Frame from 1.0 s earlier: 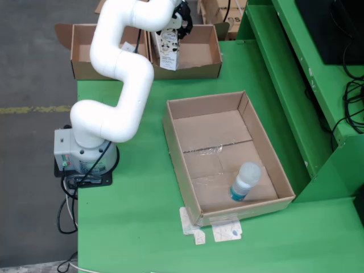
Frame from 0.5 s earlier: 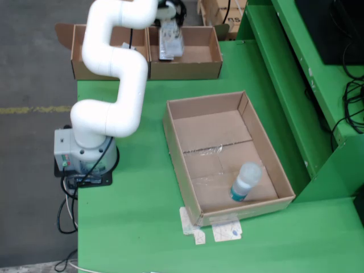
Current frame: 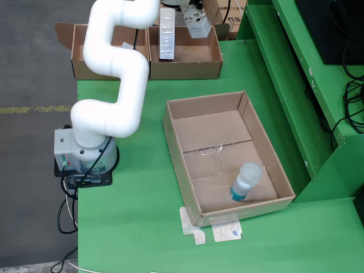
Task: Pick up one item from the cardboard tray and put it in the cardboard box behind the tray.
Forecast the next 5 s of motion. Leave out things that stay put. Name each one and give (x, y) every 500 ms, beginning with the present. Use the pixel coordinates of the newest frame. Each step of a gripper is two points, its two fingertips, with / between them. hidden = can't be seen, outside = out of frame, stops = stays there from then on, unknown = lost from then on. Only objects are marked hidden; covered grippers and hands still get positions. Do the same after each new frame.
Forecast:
white carton with black pattern: (196, 20) (212, 6) (214, 2) (214, 3) (212, 7) (208, 23) (206, 34) stops
black two-finger gripper: (185, 11)/(201, 7) outside outside outside outside (195, 22)/(211, 14) (194, 29)/(211, 21) (194, 30)/(210, 22) stops

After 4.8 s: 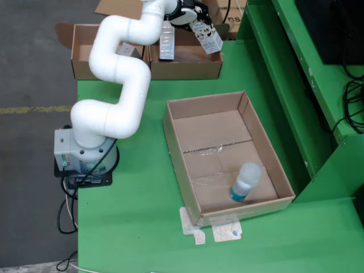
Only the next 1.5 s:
white carton with black pattern: (206, 35) (202, 36) (203, 42) (203, 47)
black two-finger gripper: (194, 30)/(210, 22) (187, 31)/(213, 20) (183, 30)/(215, 17) (180, 30)/(217, 15)

